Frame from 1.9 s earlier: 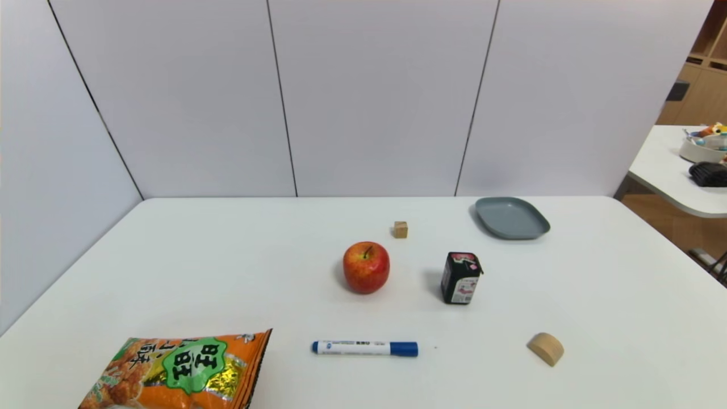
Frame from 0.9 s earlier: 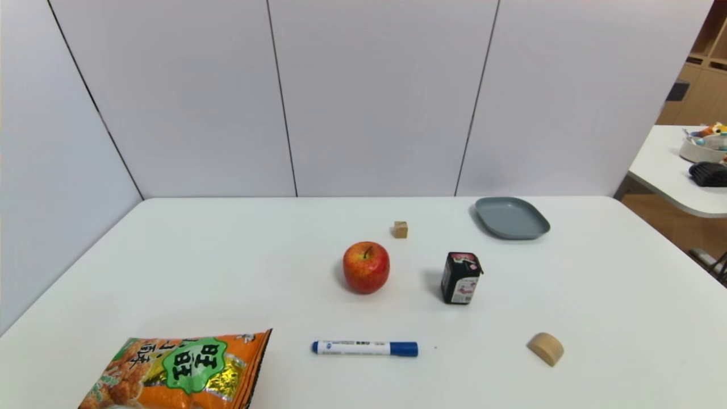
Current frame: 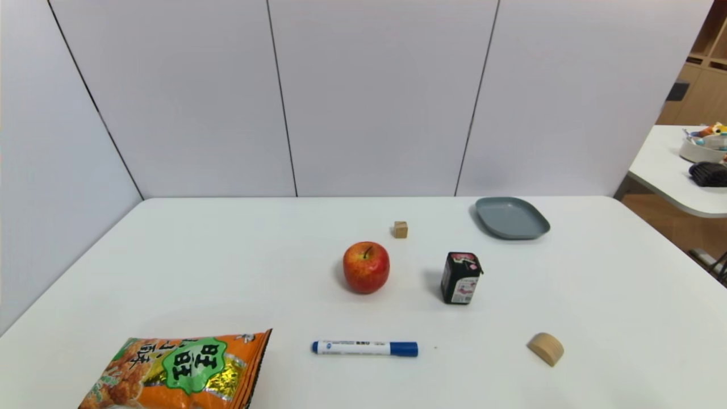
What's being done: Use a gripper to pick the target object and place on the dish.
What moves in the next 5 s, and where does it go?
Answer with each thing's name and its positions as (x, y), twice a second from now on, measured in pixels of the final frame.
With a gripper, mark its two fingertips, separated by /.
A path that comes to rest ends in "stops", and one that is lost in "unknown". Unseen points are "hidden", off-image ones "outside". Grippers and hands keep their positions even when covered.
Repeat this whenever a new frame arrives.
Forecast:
black robot gripper: outside outside outside outside (415, 48)/(466, 49) (398, 110)/(447, 108) (391, 165)/(436, 161) (391, 190)/(432, 187) (388, 210)/(426, 208) (385, 224)/(422, 222) (384, 221)/(421, 220)

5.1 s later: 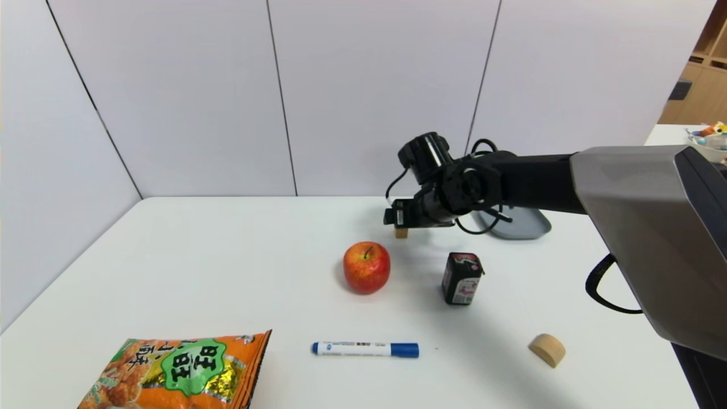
small wooden cube: (401, 229) (401, 229) (401, 229) (401, 229) (401, 229) hidden hidden hidden hidden (518, 186) (519, 201)
black robot gripper: (384, 220)/(420, 219) (379, 224)/(417, 224) (378, 228)/(416, 227) (379, 228)/(415, 227) (383, 229)/(413, 228) (392, 229)/(408, 228) (402, 225)/(418, 224) (439, 206)/(455, 205) (476, 187)/(492, 187) (510, 184)/(526, 184) (511, 199)/(527, 199)

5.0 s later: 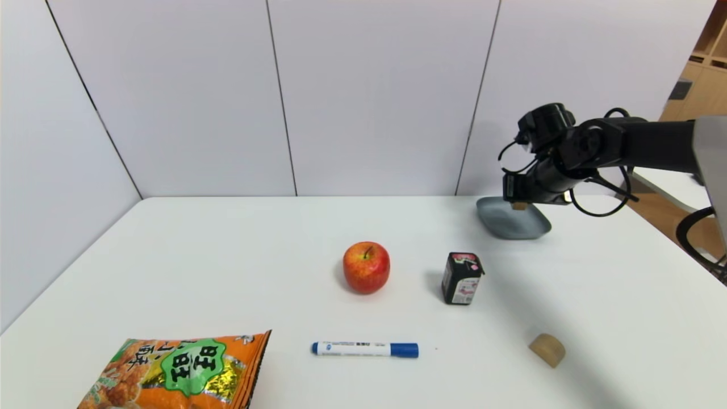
small wooden cube: (519, 201) (508, 214) stops
black robot gripper: (511, 199)/(527, 199) (501, 212)/(516, 212) (500, 214)/(516, 214) (498, 215)/(516, 215) (482, 212)/(518, 212) (485, 188)/(521, 188) (516, 117)/(556, 117) (585, 38)/(632, 40) outside outside outside

